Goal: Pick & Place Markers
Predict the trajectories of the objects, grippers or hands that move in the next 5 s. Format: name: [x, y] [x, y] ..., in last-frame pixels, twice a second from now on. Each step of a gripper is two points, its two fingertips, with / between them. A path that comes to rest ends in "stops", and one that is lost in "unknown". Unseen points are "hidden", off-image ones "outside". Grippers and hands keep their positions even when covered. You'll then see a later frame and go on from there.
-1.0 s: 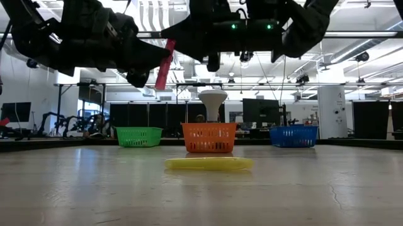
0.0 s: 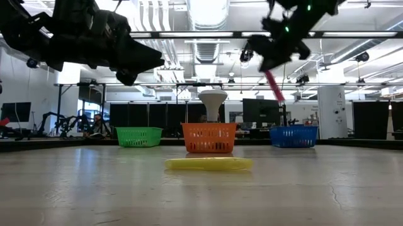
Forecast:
pink marker: [274, 85] [293, 118] hidden hidden hidden hidden hidden hidden hidden hidden hidden
yellow marker: [209, 164] [209, 164] [209, 164] [209, 164] [209, 164] [209, 164] [210, 163] [154, 90] [141, 117] hidden hidden
robot's left gripper: [162, 63]/[161, 57] [161, 64]/[159, 58] [161, 65]/[159, 59] [149, 62]/[148, 60] [156, 98]/[155, 97] [171, 154]/[164, 153] [171, 170]/[169, 170] [140, 87]/[141, 87] [129, 115]/[129, 115] [128, 123]/[132, 122] [138, 89]/[138, 89]
robot's right gripper: [258, 70]/[260, 70] [282, 111]/[285, 111] [289, 117]/[296, 117] [281, 92]/[281, 93] [270, 51]/[270, 51] [270, 54]/[270, 54] [270, 54]/[270, 54] [270, 55]/[270, 55] [270, 55]/[270, 55] [271, 57]/[271, 57] [278, 65]/[277, 65]

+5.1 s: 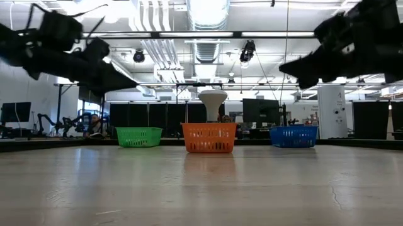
robot's left gripper: [136, 86]/[136, 86] [117, 73]/[117, 73] [106, 67]/[106, 67] [108, 62]/[108, 62] [108, 78]/[108, 78] [108, 83]/[108, 83] stops
robot's right gripper: [278, 67]/[278, 67] [292, 78]/[292, 78] [305, 59]/[305, 59] [309, 63]/[309, 63] [308, 67]/[308, 67] [305, 82]/[305, 82] [305, 89]/[305, 89] stops

